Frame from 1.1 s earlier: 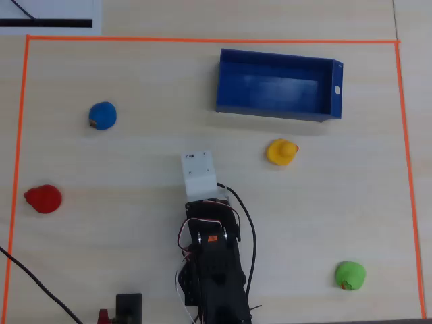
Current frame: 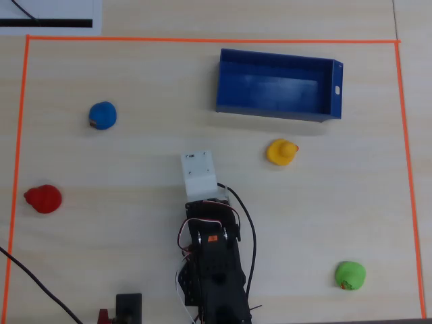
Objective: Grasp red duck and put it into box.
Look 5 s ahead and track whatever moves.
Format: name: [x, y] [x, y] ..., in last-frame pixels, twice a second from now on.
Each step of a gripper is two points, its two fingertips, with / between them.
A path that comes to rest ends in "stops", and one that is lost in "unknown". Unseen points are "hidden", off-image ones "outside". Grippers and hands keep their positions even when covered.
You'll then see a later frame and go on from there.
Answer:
gripper: [206, 202]/[206, 202] [206, 202]/[206, 202] [206, 202]/[206, 202] [206, 202]/[206, 202] [207, 191]/[199, 193] [123, 141]/[110, 146] [69, 176]/[55, 190] [46, 187]/[32, 202] [31, 190]/[18, 206] [31, 188]/[18, 205] [33, 176]/[18, 191]

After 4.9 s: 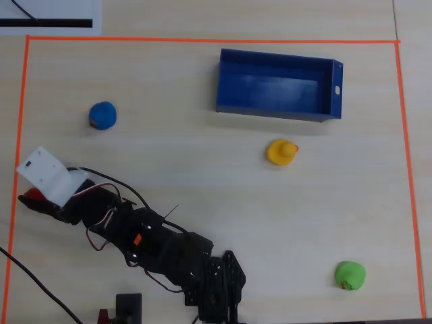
red duck: [44, 199] [44, 199] [44, 199] hidden hidden [257, 22] hidden hidden hidden [262, 96] [262, 96]
gripper: [33, 176]/[18, 191] [33, 181]/[19, 196] [39, 187]/[26, 202] [51, 176]/[47, 179] [130, 83]/[124, 83] [257, 30]/[253, 27] [271, 80]/[267, 78] [273, 85]/[260, 76] [268, 76]/[265, 73] [212, 196]/[212, 196] [207, 201]/[207, 201]

